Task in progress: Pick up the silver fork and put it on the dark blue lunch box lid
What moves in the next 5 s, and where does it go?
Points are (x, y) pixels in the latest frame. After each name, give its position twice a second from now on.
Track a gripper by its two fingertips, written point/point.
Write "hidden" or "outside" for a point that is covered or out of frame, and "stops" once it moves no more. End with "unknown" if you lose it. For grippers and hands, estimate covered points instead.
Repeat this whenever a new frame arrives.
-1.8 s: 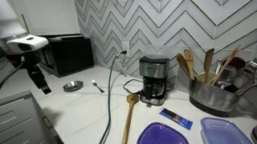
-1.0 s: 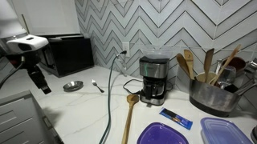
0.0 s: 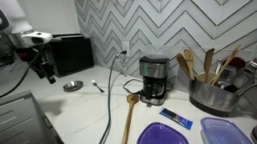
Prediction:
gripper: (54, 83)/(44, 78) (75, 72)/(61, 72) (90, 73)/(77, 75) (95, 78)/(81, 81) (95, 77)/(81, 80) (94, 79)/(80, 83) (96, 81)/(83, 86) (98, 82)/(86, 87) (99, 84)/(89, 88) (99, 85)/(92, 88) (99, 86)/(93, 88)

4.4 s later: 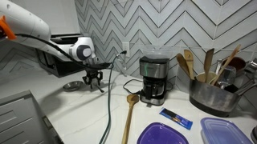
silver fork: (98, 86) (98, 86) (98, 86) (97, 86) (95, 80) (93, 73) (101, 64) (109, 61) (117, 64) (123, 72) (127, 79)
gripper: (99, 85)/(92, 88) (99, 85)/(93, 88) (98, 86)/(95, 87) (97, 86)/(97, 86) (96, 84)/(95, 84) (93, 73)/(92, 73) (102, 62)/(101, 62) (110, 59)/(109, 59) (119, 60)/(117, 61) (126, 69)/(125, 69) (132, 77)/(131, 77)

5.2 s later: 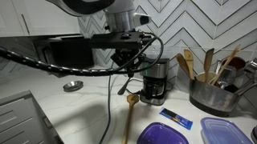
silver fork: (128, 81) (128, 81) (132, 85) (141, 101) (151, 113) (160, 124) (164, 131) (167, 138) (169, 142) stops
gripper: (132, 77)/(130, 77) (132, 77)/(130, 77) (137, 81)/(136, 81) (149, 96)/(148, 95) (158, 110)/(157, 110) (166, 125)/(165, 124) (166, 136)/(165, 135) (166, 140)/(165, 139) outside outside (172, 139)/(165, 126)

